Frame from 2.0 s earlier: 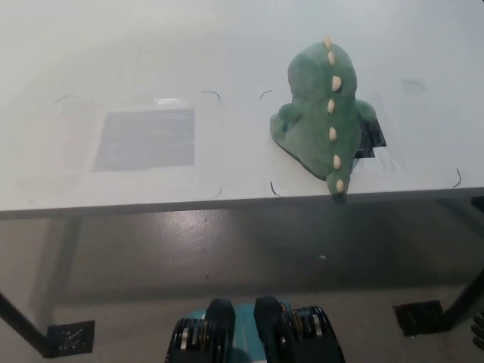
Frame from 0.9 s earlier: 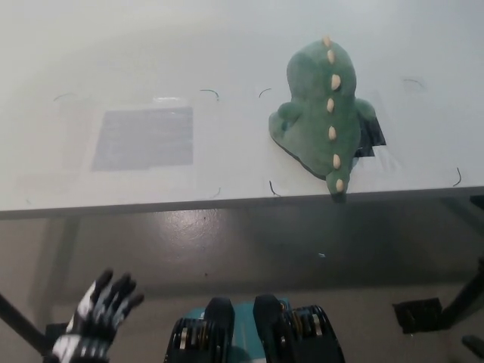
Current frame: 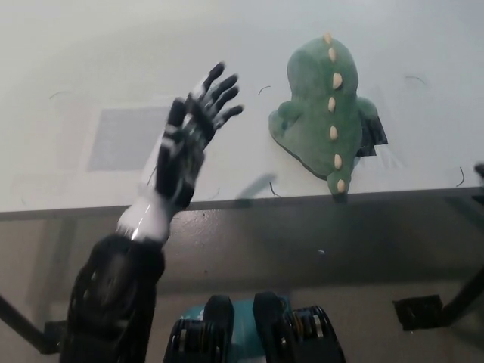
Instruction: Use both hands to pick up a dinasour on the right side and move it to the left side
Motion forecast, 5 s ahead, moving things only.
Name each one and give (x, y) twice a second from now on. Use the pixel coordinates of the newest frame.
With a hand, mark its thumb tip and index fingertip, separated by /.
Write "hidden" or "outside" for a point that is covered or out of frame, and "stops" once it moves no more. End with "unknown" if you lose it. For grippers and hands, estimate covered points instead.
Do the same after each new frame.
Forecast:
green plush dinosaur: (324, 114) (324, 114) (324, 114) (324, 114) (324, 114) (324, 114) (325, 113) (330, 113) (340, 115) (344, 112) (344, 111)
left robot hand: (178, 101)/(222, 65) (232, 46)/(261, 37) (277, 21)/(292, 28) (275, 23)/(281, 39) (240, 43)/(247, 61) (248, 67)/(253, 84) (257, 70)/(261, 88) (269, 64)/(273, 83) (292, 55)/(296, 76) (302, 31)/(306, 56) (304, 34)/(307, 60)
right robot hand: (476, 167)/(482, 102) (451, 131)/(482, 59) (433, 93)/(462, 43) (426, 101)/(452, 54) (436, 113)/(460, 75) (426, 131)/(450, 94) (419, 129)/(442, 93) (402, 122)/(425, 87) (352, 114)/(378, 73) (352, 92)/(383, 49) (350, 86)/(382, 44)

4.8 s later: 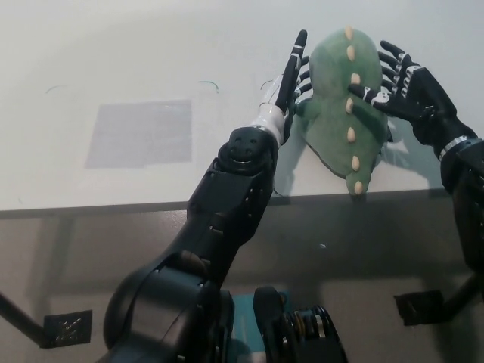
green plush dinosaur: (344, 110) (344, 111) (336, 116) (308, 123) (253, 130) (206, 137) (179, 144) (171, 146) (189, 139) (211, 131) (225, 126)
left robot hand: (303, 32)/(307, 58) (305, 36)/(308, 63) (299, 55)/(302, 79) (267, 71)/(272, 92) (202, 78)/(210, 97) (141, 82)/(155, 101) (105, 87)/(123, 107) (96, 89)/(116, 109) (82, 88)/(103, 108) (51, 90)/(75, 108) (29, 100)/(56, 113)
right robot hand: (350, 88)/(382, 43) (350, 84)/(381, 46) (332, 104)/(369, 72) (296, 126)/(337, 89) (240, 136)/(280, 96) (194, 146)/(232, 101) (167, 157)/(204, 107) (159, 160)/(196, 109) (178, 148)/(216, 100) (205, 136)/(240, 90) (225, 134)/(258, 87)

